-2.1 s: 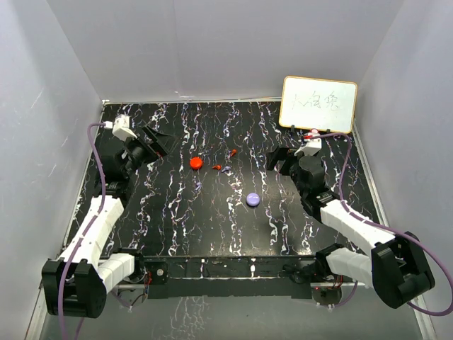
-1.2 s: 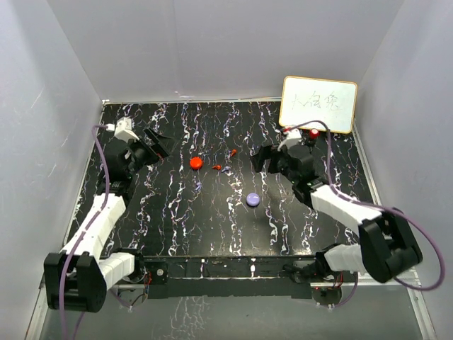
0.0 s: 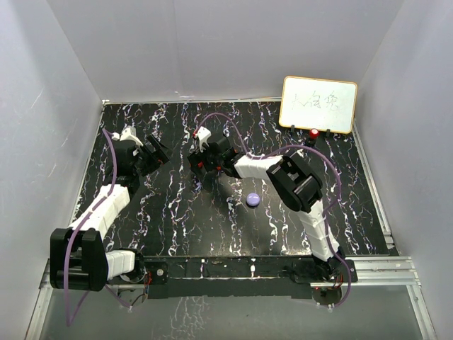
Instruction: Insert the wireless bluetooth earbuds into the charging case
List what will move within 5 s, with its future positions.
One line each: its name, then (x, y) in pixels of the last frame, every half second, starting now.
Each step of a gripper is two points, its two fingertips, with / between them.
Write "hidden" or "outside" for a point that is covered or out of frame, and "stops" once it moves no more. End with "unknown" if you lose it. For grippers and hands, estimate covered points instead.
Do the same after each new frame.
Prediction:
robot's left gripper: (157, 160)/(172, 151) (156, 160)/(170, 151) (156, 161)/(169, 151) (159, 161)/(171, 152) (177, 166)/(184, 160) (193, 165)/(198, 162) (197, 167)/(201, 165) (199, 165)/(201, 164) (199, 165)/(200, 164) (200, 166)/(201, 165) (201, 162)/(203, 161)
robot's right gripper: (191, 169)/(205, 157) (192, 168)/(201, 159) (192, 167)/(199, 160) (197, 171)/(203, 164) (200, 174)/(205, 166) (199, 173)/(204, 164) (199, 173)/(204, 164) (199, 173)/(204, 164) (199, 173)/(204, 164) (200, 176)/(211, 159) (219, 160)/(233, 149)

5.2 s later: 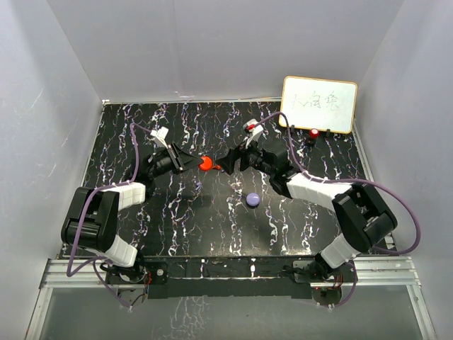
red charging case: (205, 164) (207, 164) (207, 164) (202, 161) (193, 155) stops
robot's left gripper: (202, 161)/(203, 161) (205, 162)/(206, 161) (206, 161)/(207, 160) (195, 156)/(196, 155) (191, 154)/(191, 152) stops
robot's right gripper: (216, 160)/(230, 151) (212, 164)/(226, 156) (211, 167)/(225, 159) (216, 167)/(231, 160) (224, 157)/(233, 155) (231, 155)/(238, 155) (231, 153)/(236, 153) (230, 151)/(234, 151) stops

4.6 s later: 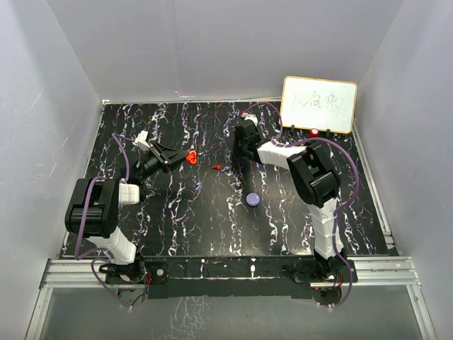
red charging case: (191, 157) (191, 157) (191, 157) (196, 153) (200, 150) (207, 152) (212, 149) (213, 146) stops
red earbud: hidden hidden hidden hidden (228, 148) (222, 150) (218, 146) (215, 143) stops
robot's left gripper: (189, 155)/(189, 153) (189, 155)/(189, 153) (189, 154)/(189, 153) (189, 153)/(189, 152) (197, 148)/(197, 146) (207, 152)/(206, 150) (211, 149)/(210, 147) (212, 145)/(211, 142) stops
robot's right gripper: (233, 150)/(235, 150) (233, 150)/(235, 150) (234, 149)/(235, 150) (240, 152)/(240, 152) (230, 148)/(230, 147) (222, 151)/(222, 151) (219, 146)/(219, 146) (217, 143)/(217, 143) stops

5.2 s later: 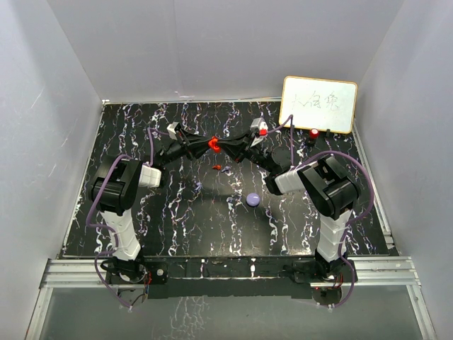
red charging case: (214, 144) (214, 144) (214, 141) (201, 146) (195, 151) (192, 153) (191, 153) stops
red earbud: (215, 142) (216, 142) (215, 140) (203, 145) (197, 150) (193, 152) (192, 152) stops
robot's left gripper: (214, 142)/(213, 139) (214, 142)/(213, 139) (214, 139)/(213, 136) (203, 144)/(202, 141) (195, 152)/(194, 149) (190, 151)/(189, 148) (189, 152)/(188, 149) stops
robot's right gripper: (216, 142)/(216, 142) (217, 143)/(217, 143) (219, 144)/(222, 140) (236, 131)/(239, 128) (221, 150)/(227, 147) (215, 171)/(222, 167) (212, 177)/(219, 173) (211, 178)/(217, 174) (210, 174)/(217, 170) (210, 170)/(217, 167) (211, 167)/(218, 164)

